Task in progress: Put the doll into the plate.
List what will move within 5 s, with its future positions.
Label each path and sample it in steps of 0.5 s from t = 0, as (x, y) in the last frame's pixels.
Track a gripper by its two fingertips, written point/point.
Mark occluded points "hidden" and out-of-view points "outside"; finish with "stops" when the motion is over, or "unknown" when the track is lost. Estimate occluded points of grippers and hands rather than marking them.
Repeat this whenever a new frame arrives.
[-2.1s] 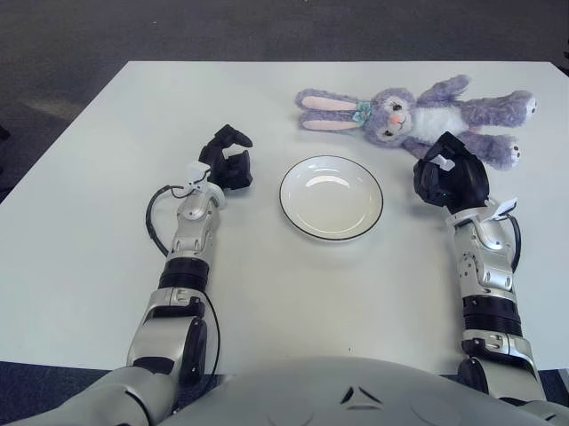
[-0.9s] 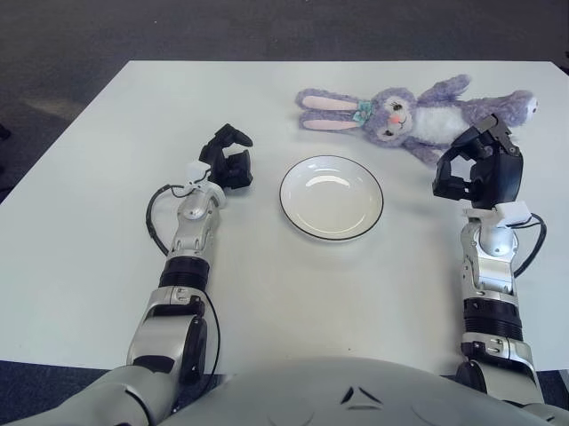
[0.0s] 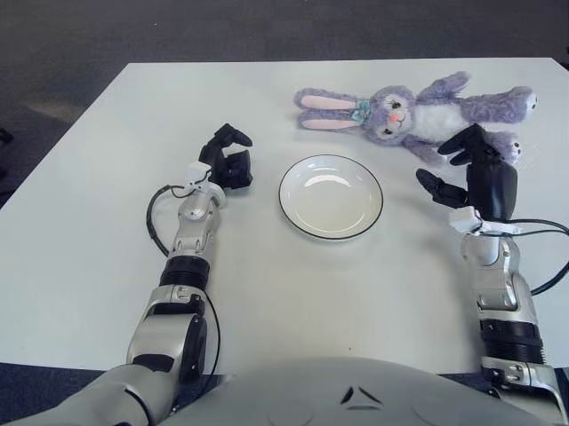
right gripper: (418, 171)/(439, 151) (406, 172)/(431, 130) (409, 166)/(434, 111) (412, 158)/(440, 98) (414, 152)/(445, 87) (413, 146)/(443, 78) (413, 138)/(438, 71) (413, 130)/(432, 68) (409, 127)/(423, 70) (403, 129)/(413, 76) (404, 129)/(413, 79)

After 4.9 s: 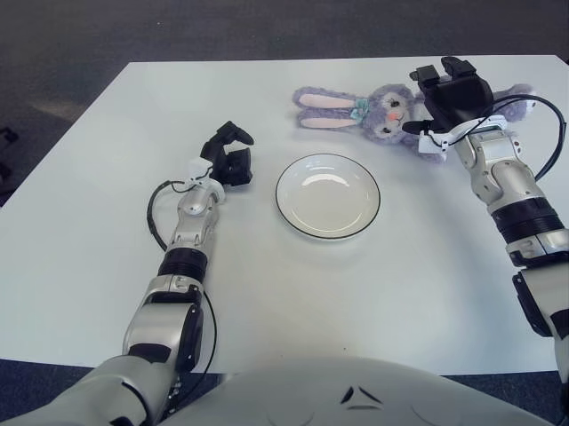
purple plush rabbit doll: (423, 117) (425, 115) (428, 114) (429, 114) (429, 114) (428, 114) (428, 113) (429, 114) (435, 116) (434, 119) (433, 121)
right gripper: (403, 127)/(412, 75) (409, 138)/(418, 92) (411, 140)/(421, 95) (411, 141)/(424, 98) (411, 140)/(427, 100) (409, 139)/(426, 101) (409, 140)/(426, 102) (410, 142)/(428, 103) (416, 142)/(433, 103) (419, 144)/(433, 104) (421, 146)/(432, 104)

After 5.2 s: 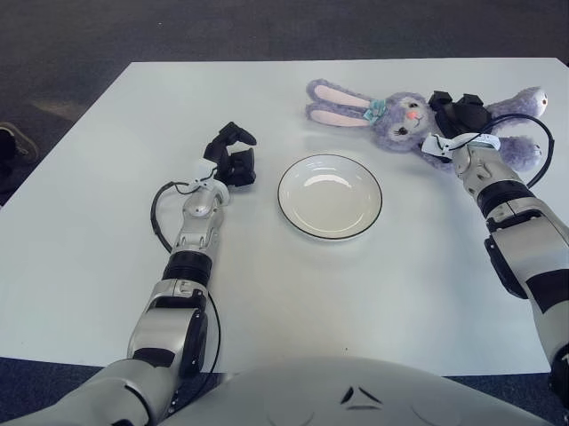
purple plush rabbit doll: (433, 122) (437, 122) (441, 121) (438, 117) (425, 110) (412, 105) (399, 102) (385, 99) (371, 100) (355, 114) (340, 128)
right gripper: (422, 147)/(432, 105) (423, 144)/(436, 103) (428, 141)/(441, 100) (428, 138)/(436, 95) (421, 133)/(420, 87) (413, 129)/(404, 80) (405, 124)/(391, 74) (396, 119)/(378, 68) (388, 118)/(366, 65) (381, 131)/(354, 78) (374, 144)/(342, 90)

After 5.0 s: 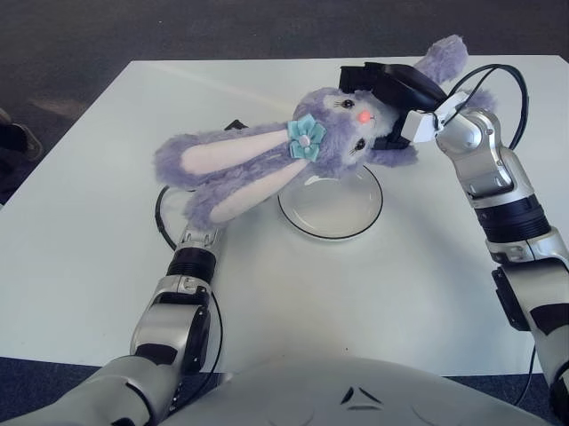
purple plush rabbit doll: (340, 128) (328, 140) (316, 152) (309, 166) (308, 180) (312, 189) (314, 193) (314, 188) (314, 184) (312, 183) (319, 191)
white plate with dark rim: (330, 197) (330, 197) (330, 197) (330, 197) (330, 197) (331, 197) (334, 196) (337, 193) stops
right gripper: (374, 144)/(342, 90) (372, 154)/(338, 99) (370, 164)/(334, 108) (367, 175)/(329, 120) (364, 183)/(323, 133) (362, 189)/(320, 144) (361, 191)/(319, 149) (359, 190)/(320, 148) (356, 190)/(320, 147) (351, 192)/(317, 143) (361, 187)/(311, 137)

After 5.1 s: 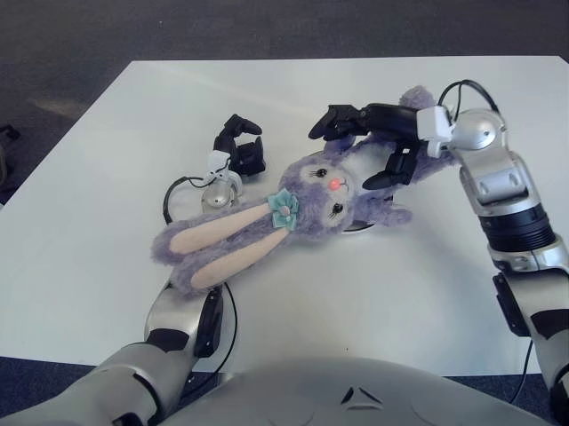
purple plush rabbit doll: (320, 193) (320, 193) (320, 193) (320, 193) (320, 193) (320, 193) (320, 193) (316, 193) (310, 193) stops
right gripper: (363, 185)/(309, 136) (380, 164)/(324, 114) (401, 143)/(344, 89) (434, 110)/(373, 54) (461, 83)/(405, 32) (474, 62)/(422, 17) (483, 52)/(438, 14) (498, 65)/(465, 38) (505, 88)/(484, 74) (467, 109)/(457, 106) (450, 133)/(444, 122)

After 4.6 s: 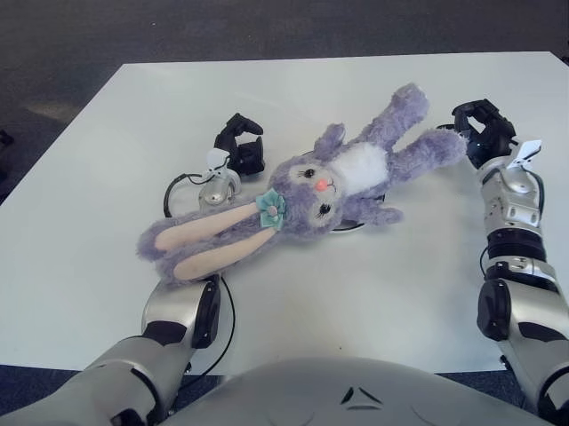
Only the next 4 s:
left gripper: (260, 138)/(262, 132) (258, 138)/(261, 132) (255, 137)/(258, 132) (252, 138)/(255, 132) (251, 141)/(255, 134) (252, 143)/(256, 136) (253, 144)/(258, 138) (252, 145)/(256, 138) (249, 145)/(252, 138)
right gripper: (461, 114)/(453, 112) (447, 138)/(442, 125) (433, 160)/(434, 131) (420, 173)/(425, 133) (406, 181)/(409, 140) (399, 186)/(395, 147) (399, 186)/(393, 149) (403, 184)/(401, 145) (413, 179)/(413, 140)

